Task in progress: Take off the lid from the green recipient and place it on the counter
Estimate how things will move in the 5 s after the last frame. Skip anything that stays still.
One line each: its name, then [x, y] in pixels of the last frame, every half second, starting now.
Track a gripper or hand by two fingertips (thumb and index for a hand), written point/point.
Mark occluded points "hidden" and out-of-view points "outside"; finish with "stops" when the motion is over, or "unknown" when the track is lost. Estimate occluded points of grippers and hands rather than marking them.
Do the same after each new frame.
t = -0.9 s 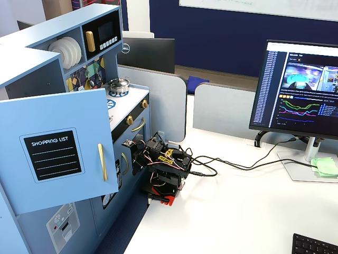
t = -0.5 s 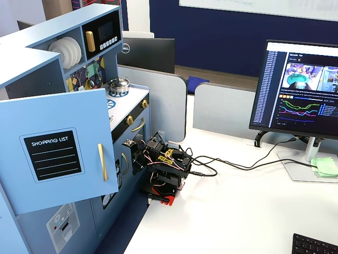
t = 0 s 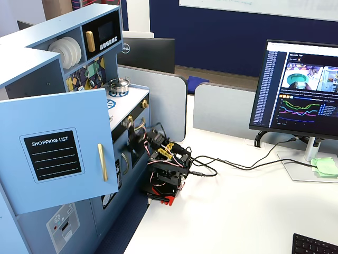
green lid: hidden hidden hidden hidden hidden hidden [111, 84] [110, 101] [109, 105] stops
black robot gripper: [127, 150]/[125, 147] [106, 120]/[108, 107] [97, 114]/[98, 105] [96, 109]/[97, 104] [99, 103]/[101, 100] [109, 92]/[111, 89] [116, 88]/[118, 86] [115, 103]/[117, 101] [114, 107]/[116, 105] [113, 107]/[116, 105] [118, 128]/[120, 125]
human hand: outside outside outside outside outside outside outside [327, 216]/[326, 206] [320, 225]/[324, 214] outside outside

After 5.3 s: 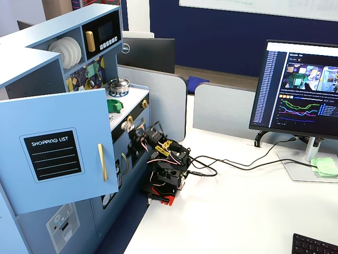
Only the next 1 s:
black robot gripper: [127, 158]/[126, 156] [136, 176]/[135, 175] [135, 174]/[134, 173]

